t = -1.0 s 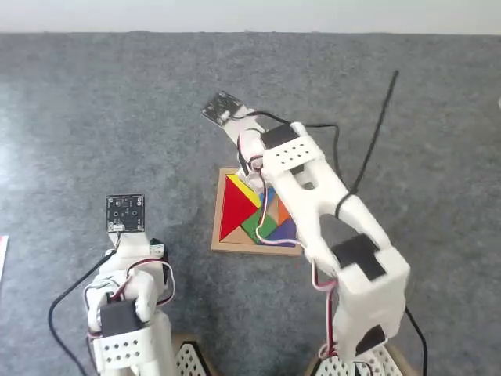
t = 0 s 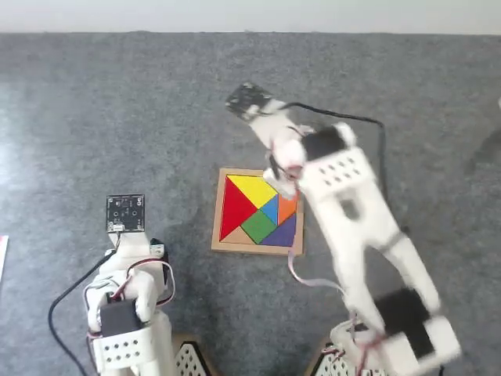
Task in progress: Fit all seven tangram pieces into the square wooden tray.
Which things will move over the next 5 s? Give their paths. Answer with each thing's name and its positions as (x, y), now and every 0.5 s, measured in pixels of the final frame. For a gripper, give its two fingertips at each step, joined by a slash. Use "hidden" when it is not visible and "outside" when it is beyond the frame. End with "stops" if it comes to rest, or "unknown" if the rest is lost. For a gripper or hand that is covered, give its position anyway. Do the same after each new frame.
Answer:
right gripper: (290, 197)/(297, 192) (351, 239)/(358, 236) (372, 271)/(379, 269) (373, 285)/(381, 283) stops

